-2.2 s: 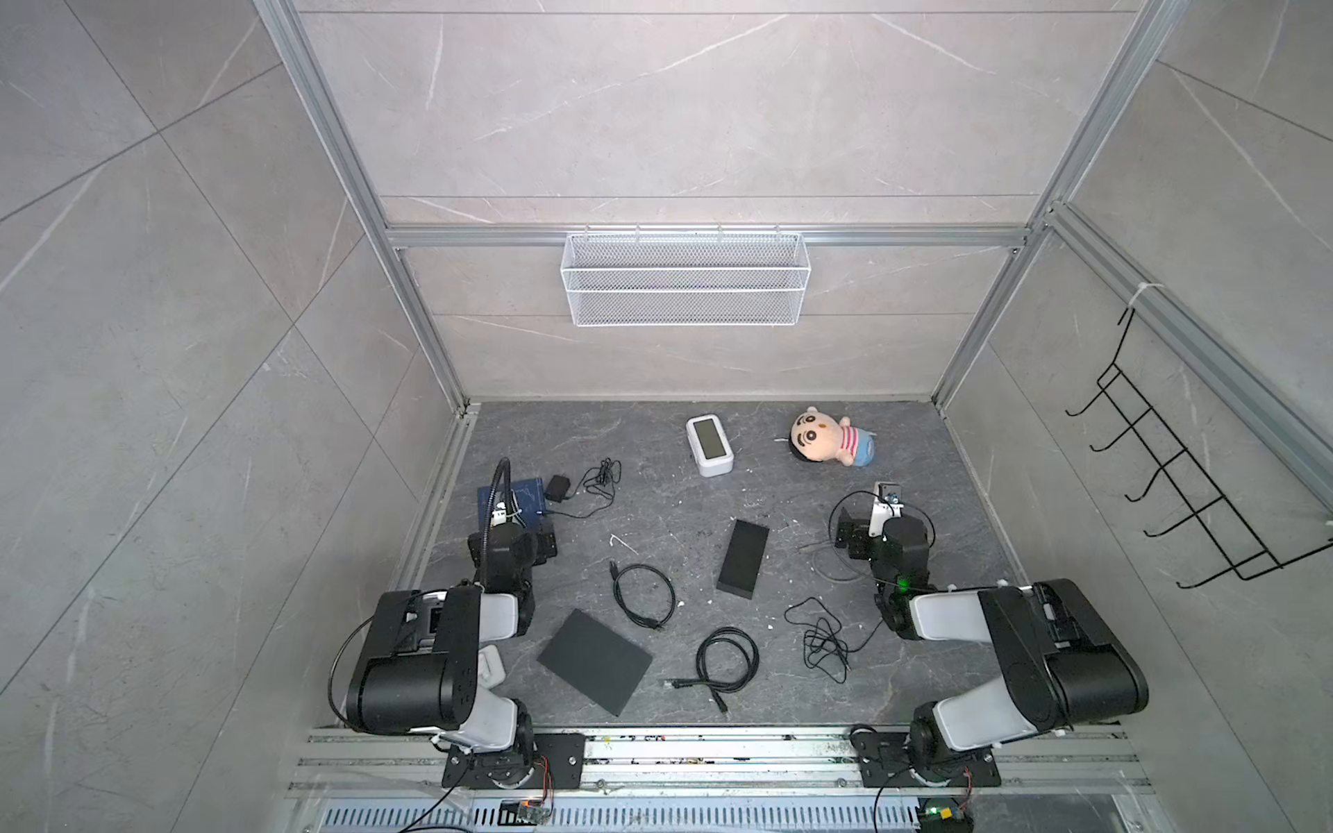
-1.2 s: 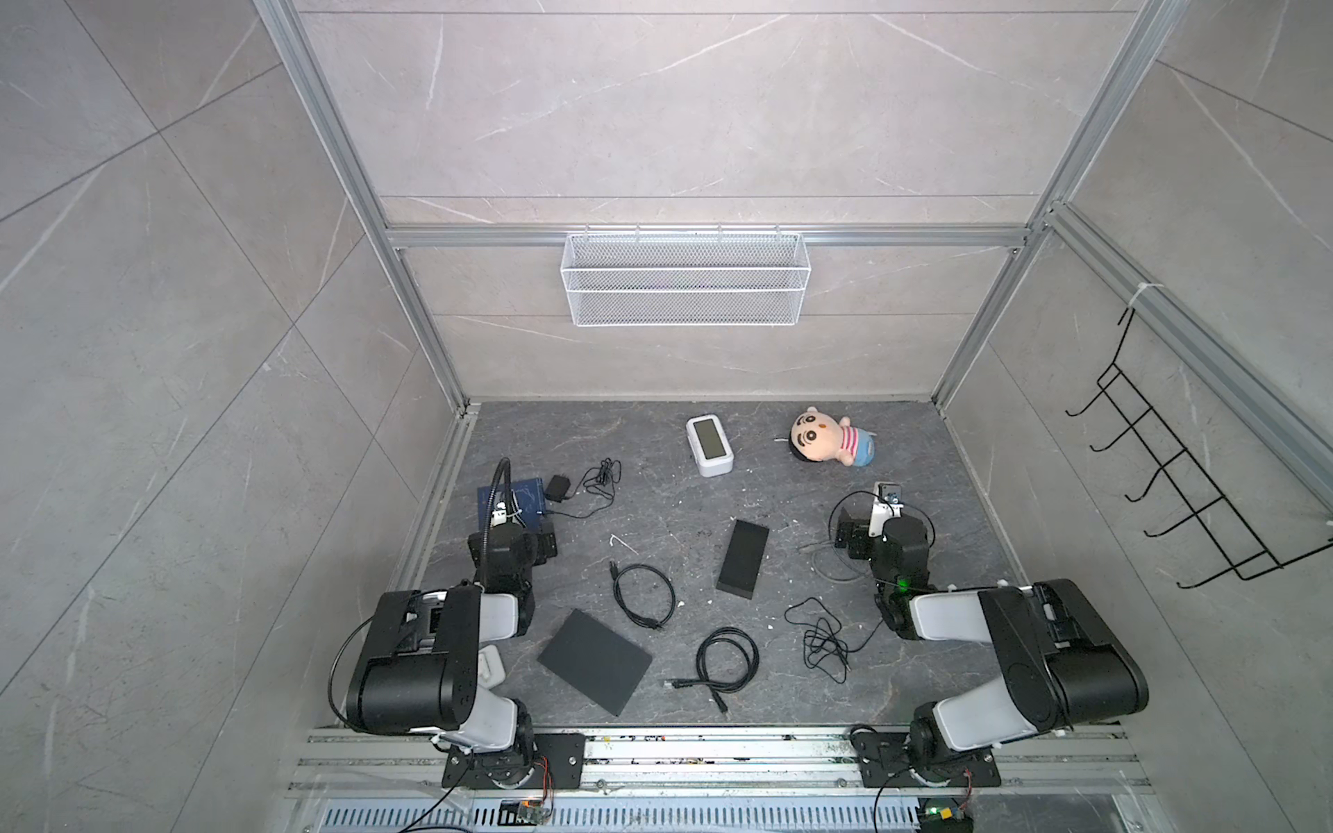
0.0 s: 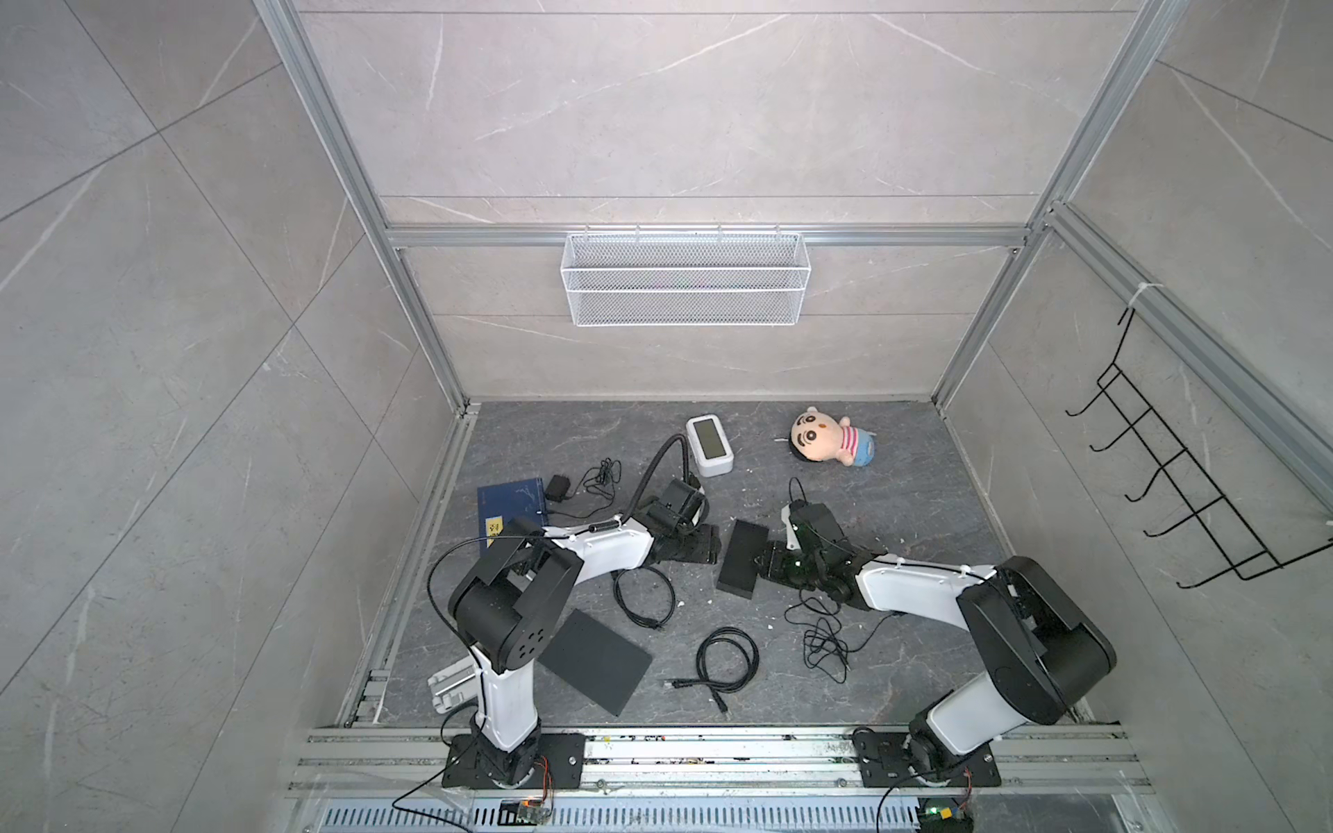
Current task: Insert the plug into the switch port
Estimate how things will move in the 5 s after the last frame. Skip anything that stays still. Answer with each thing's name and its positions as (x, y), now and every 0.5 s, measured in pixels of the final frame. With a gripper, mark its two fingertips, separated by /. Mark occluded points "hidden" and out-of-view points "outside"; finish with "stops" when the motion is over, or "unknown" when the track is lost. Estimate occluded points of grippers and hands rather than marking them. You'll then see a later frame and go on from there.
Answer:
right gripper: (764, 573)/(769, 546) (750, 562)/(754, 537) (751, 552)/(754, 527) (794, 554)/(800, 531) (809, 597)/(818, 582) (819, 631)/(831, 623) (814, 626)/(823, 619) (811, 605)/(817, 599) (808, 603)/(814, 597) (807, 619)/(813, 613) (802, 627)/(808, 621)

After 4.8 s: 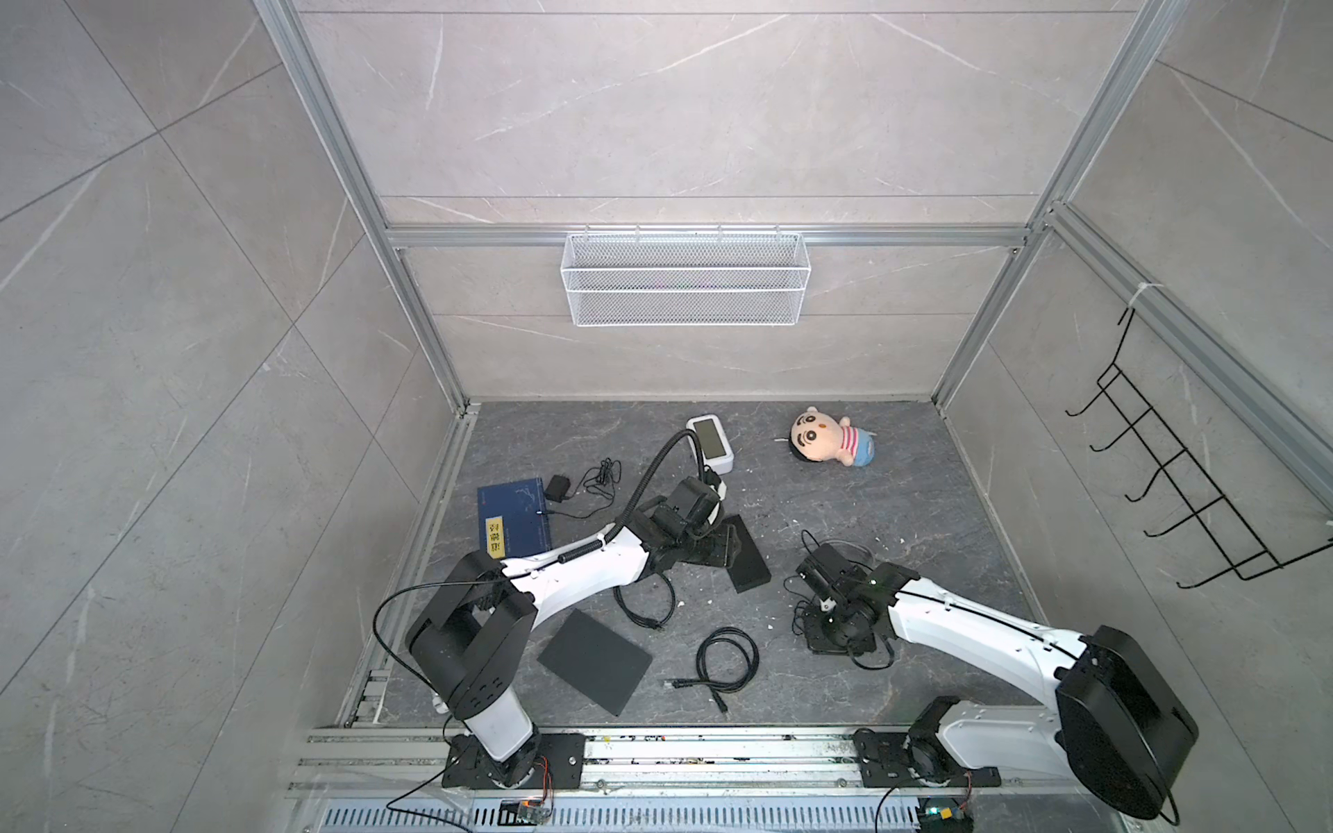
left gripper: (729, 533)/(729, 560) (727, 535)/(727, 562) (746, 564)/(737, 589) (773, 596)/(758, 615) (774, 612)/(763, 628) (783, 614)/(771, 632) (789, 612)/(776, 631) (786, 612)/(774, 631) (784, 612)/(771, 631) (783, 609)/(771, 628) (768, 595)/(754, 614)
right gripper: (806, 629)/(812, 623) (796, 625)/(802, 619) (802, 612)/(808, 606) (802, 599)/(807, 592) (796, 607)/(800, 599) (792, 609)/(796, 600) (790, 608)/(794, 600) (788, 608)/(792, 600) (786, 608)/(792, 596) (785, 608)/(793, 592) (782, 568)/(787, 548)

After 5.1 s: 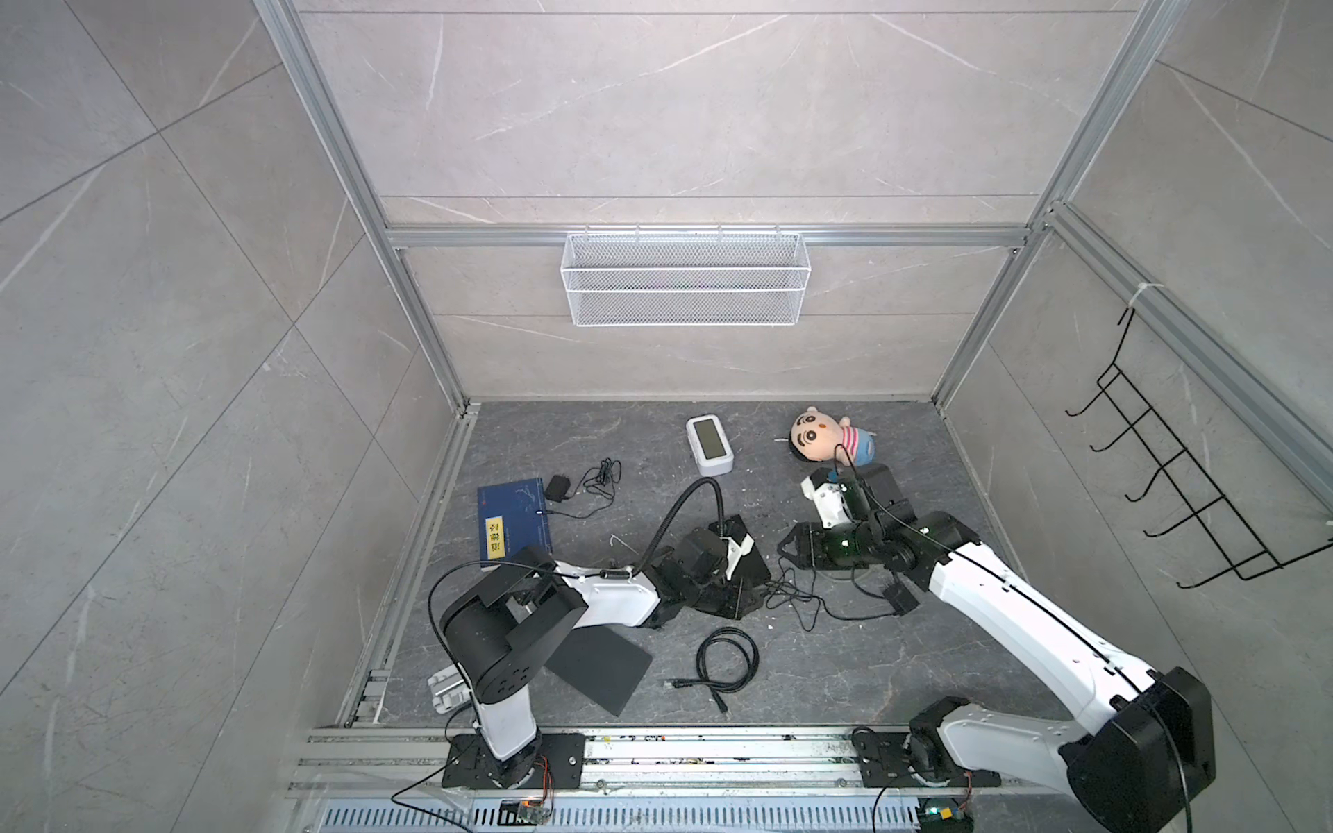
left gripper: (764, 591)/(750, 610) (773, 585)/(760, 598) (767, 588)/(755, 600) (761, 591)/(751, 601) (757, 592)/(747, 602) (748, 597)/(737, 604) (745, 598)/(734, 604) (744, 598)/(733, 604) (744, 597)/(733, 604) (744, 594)/(733, 602) (737, 575)/(727, 583)
right gripper: (781, 558)/(785, 537) (773, 583)/(775, 573) (764, 585)/(766, 575) (756, 587)/(758, 576) (752, 586)/(754, 577) (754, 594)/(756, 586) (753, 596)/(755, 587) (752, 596)/(754, 587) (749, 595)/(752, 587) (748, 591)/(750, 583) (744, 575)/(748, 566)

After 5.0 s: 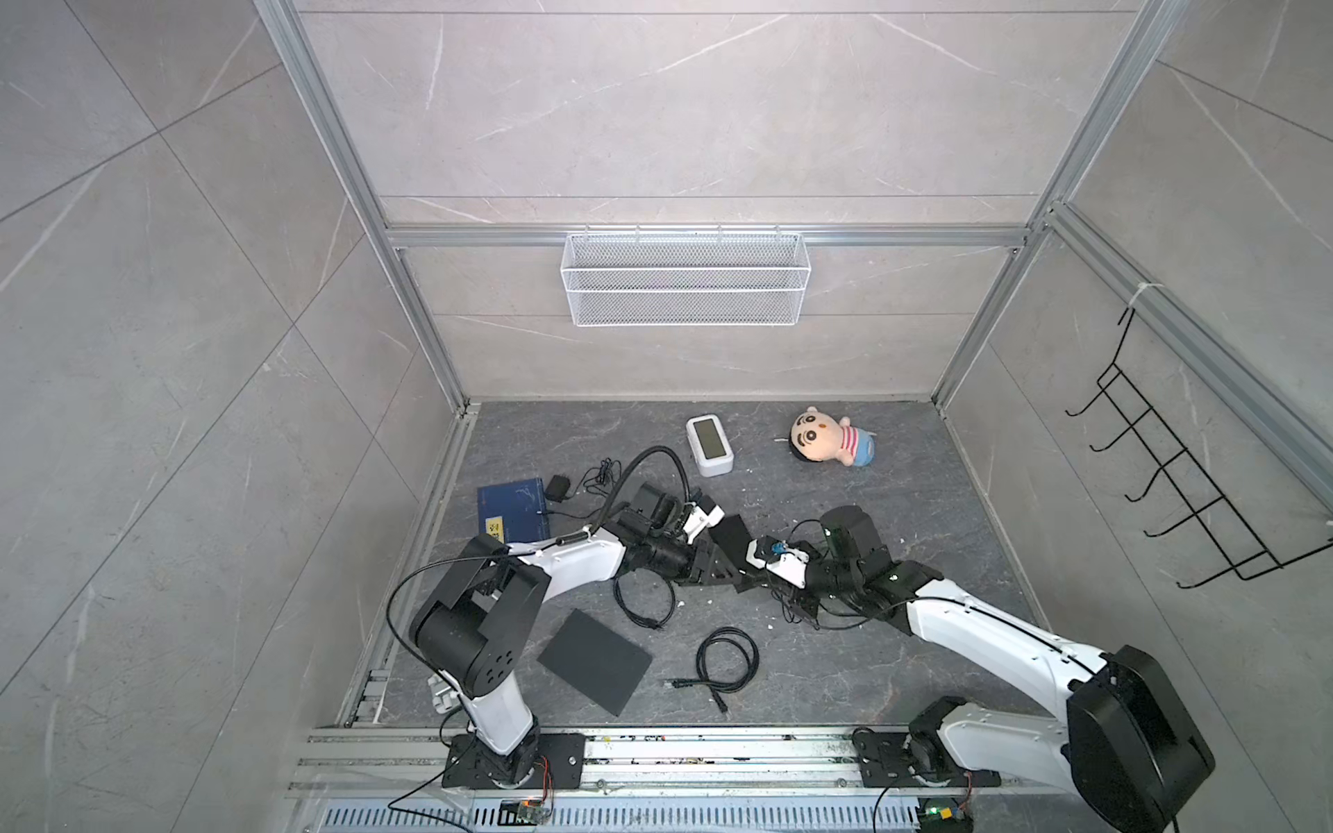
black network switch: (739, 552) (739, 552) (739, 552) (739, 551) (738, 549) (736, 544) (732, 536) (733, 528) (737, 523) (734, 536) (731, 552)
left gripper: (737, 575)/(727, 583) (720, 514)/(713, 535) (725, 507)/(712, 528) (731, 511)/(712, 530) (734, 513)/(711, 532) (733, 512)/(709, 530) (728, 505)/(704, 524) (729, 497)/(706, 515) (724, 497)/(704, 518) (717, 508)/(699, 528) (710, 521)/(694, 539)
right gripper: (744, 575)/(748, 566) (759, 580)/(765, 572) (760, 592)/(766, 585) (757, 595)/(763, 589) (755, 592)/(761, 585) (752, 586)/(759, 580) (748, 578)/(754, 572) (746, 570)/(754, 563) (753, 561)/(761, 555) (756, 573)/(764, 566) (758, 587)/(766, 579)

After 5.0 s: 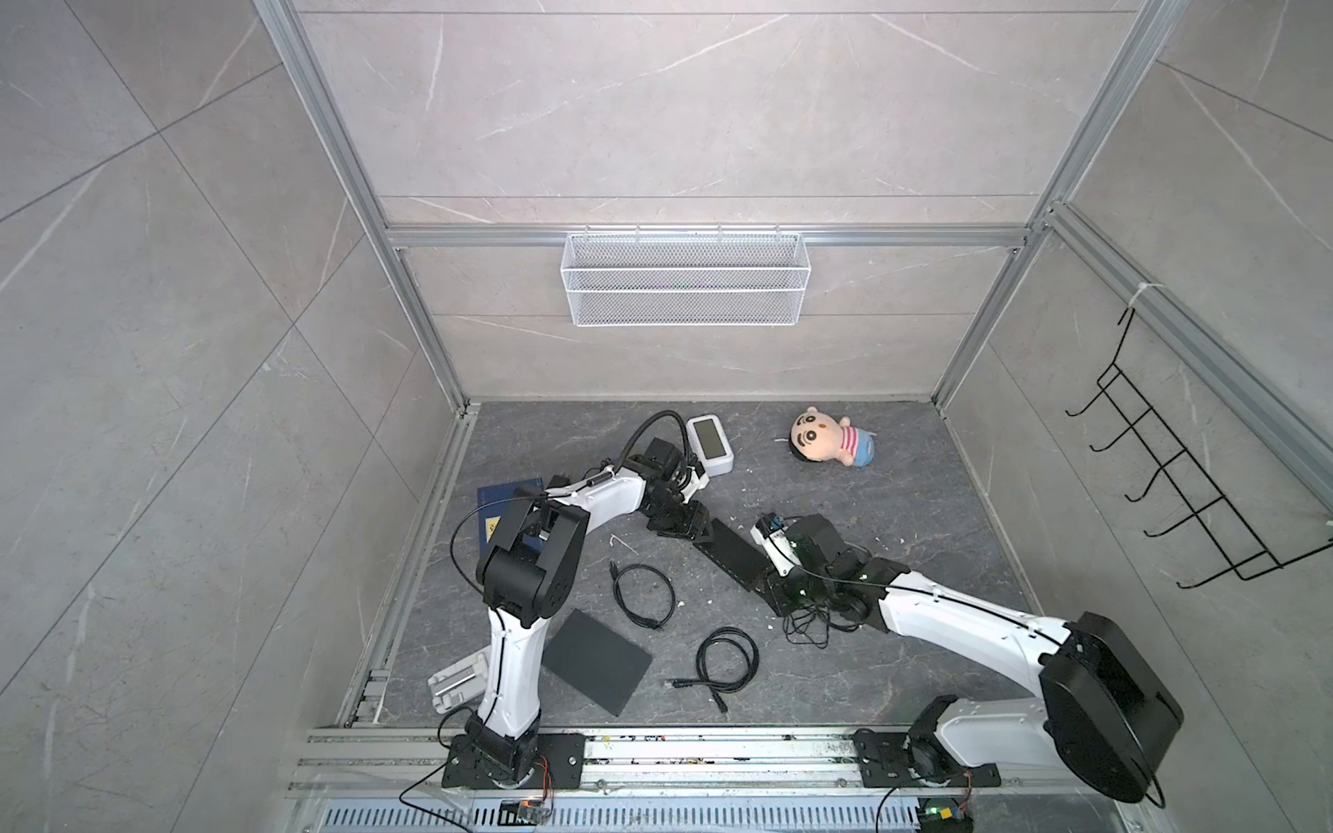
right gripper: (758, 587)/(766, 579) (754, 567)/(768, 554) (744, 572)/(760, 556) (742, 575)/(758, 558) (745, 577)/(762, 561) (754, 581)/(770, 564) (760, 583)/(775, 566) (760, 582)/(776, 565) (759, 578)/(775, 561) (754, 573)/(772, 556) (750, 569)/(769, 552)

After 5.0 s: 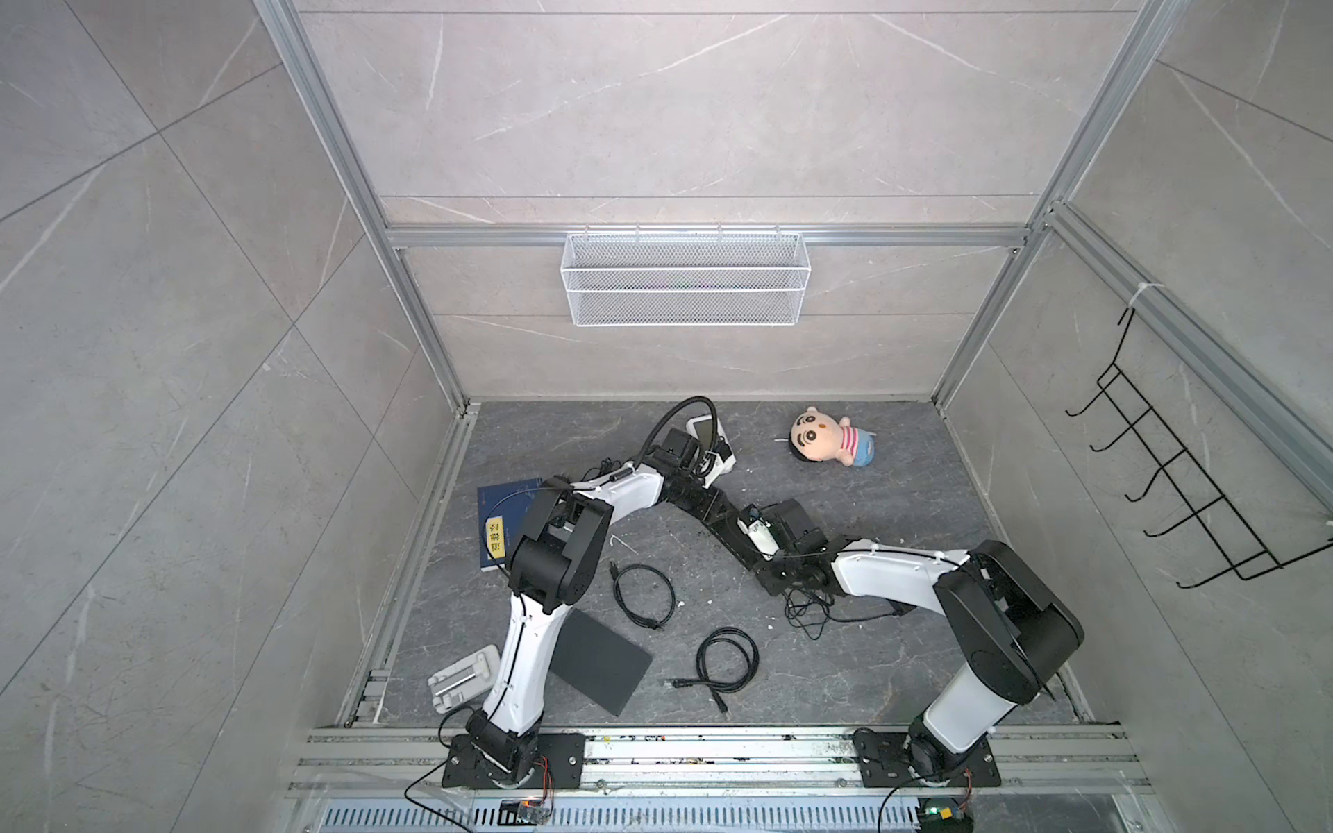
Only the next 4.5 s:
left gripper: (731, 506)/(706, 523) (722, 511)/(700, 530) (721, 519)/(702, 541) (716, 527)/(704, 549) (714, 524)/(703, 547) (713, 520)/(702, 545) (711, 519)/(702, 548) (709, 515)/(701, 543) (683, 513)/(673, 534) (642, 564)/(614, 571)
right gripper: (750, 569)/(769, 552) (748, 560)/(767, 543) (764, 551)/(779, 535) (774, 564)/(784, 546) (772, 574)/(780, 554) (767, 571)/(774, 548) (769, 559)/(775, 534) (794, 539)/(801, 515) (811, 521)/(820, 498) (779, 548)/(785, 523)

